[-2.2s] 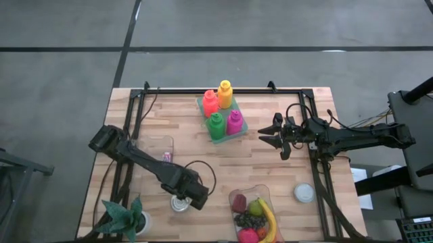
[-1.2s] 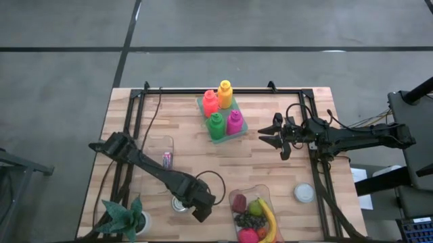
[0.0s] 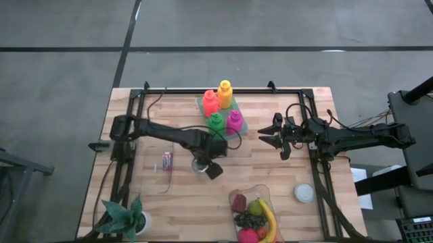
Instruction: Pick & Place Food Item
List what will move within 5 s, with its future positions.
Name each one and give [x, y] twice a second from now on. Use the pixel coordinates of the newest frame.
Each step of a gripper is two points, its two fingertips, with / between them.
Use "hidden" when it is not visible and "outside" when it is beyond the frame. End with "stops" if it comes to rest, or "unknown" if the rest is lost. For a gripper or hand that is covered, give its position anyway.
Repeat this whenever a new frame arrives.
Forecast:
robot's left gripper: [205, 162]/[212, 172] [196, 141]/[204, 151] [189, 149]/[197, 158] [189, 152]/[195, 160] [192, 156]/[195, 160] [192, 156]/[195, 159] [192, 155]/[194, 158] [192, 155]/[194, 159] [191, 152]/[194, 156] [191, 156]/[194, 159] [190, 160]/[193, 164]

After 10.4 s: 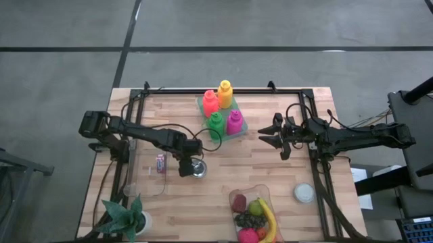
silver tin can: [198, 169] [198, 169] [198, 169] [196, 167] [196, 167] [196, 167] [194, 167] [188, 166] [189, 164] [189, 162] [189, 160]
robot's left gripper: [189, 157]/[189, 162] [190, 157]/[191, 162] [191, 157]/[191, 162] [187, 158]/[188, 163] [185, 160]/[186, 164] [185, 162]/[186, 166] [186, 162]/[187, 167] [182, 164]/[183, 168] [182, 165]/[183, 169] [186, 155]/[187, 160] [183, 150]/[188, 151]

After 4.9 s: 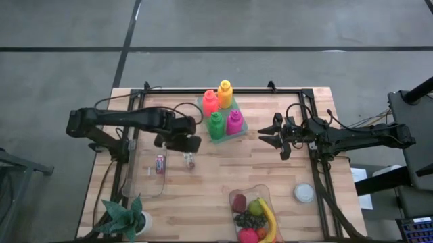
silver tin can: [189, 160] [189, 160] [189, 160] [189, 160] [191, 160] [194, 156] [180, 145] hidden hidden hidden hidden
robot's left gripper: [183, 150]/[188, 151] [181, 152]/[193, 151] [184, 160]/[198, 158] [185, 163]/[198, 161] [189, 168]/[197, 166] [192, 165]/[199, 164] [181, 147]/[188, 148] [153, 151]/[160, 151] [144, 164]/[151, 163] [147, 165]/[153, 165] [146, 164]/[155, 164]

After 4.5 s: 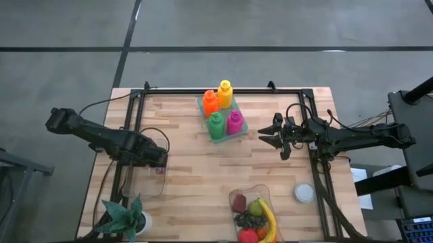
robot's left gripper: [147, 165]/[153, 165] [146, 164]/[155, 164] [146, 163]/[156, 164] [155, 142]/[164, 143] [187, 132]/[193, 138] [187, 128]/[193, 134] stops
robot's right gripper: [259, 137]/[258, 132] [259, 137]/[258, 132] [259, 137]/[258, 132] [259, 137]/[258, 132] [259, 137]/[258, 132] [259, 137]/[258, 132] [259, 137]/[258, 133] [270, 159]/[267, 156] [296, 165]/[300, 164] [306, 182]/[312, 181] [302, 192]/[308, 191]

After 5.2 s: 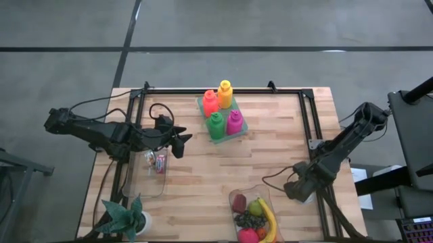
white-lidded round can: [304, 193] [304, 193] [304, 193] hidden hidden hidden [256, 159] [255, 160] [246, 160] [227, 162] [215, 163]
robot's right gripper: [301, 192]/[307, 190] [301, 191]/[306, 188] [292, 183]/[297, 181] [280, 170]/[284, 169] [258, 156]/[262, 154] [238, 156]/[241, 154] [249, 151]/[251, 148] [257, 158]/[259, 154] [250, 162]/[252, 158] [232, 165]/[233, 160] [212, 169]/[213, 164]

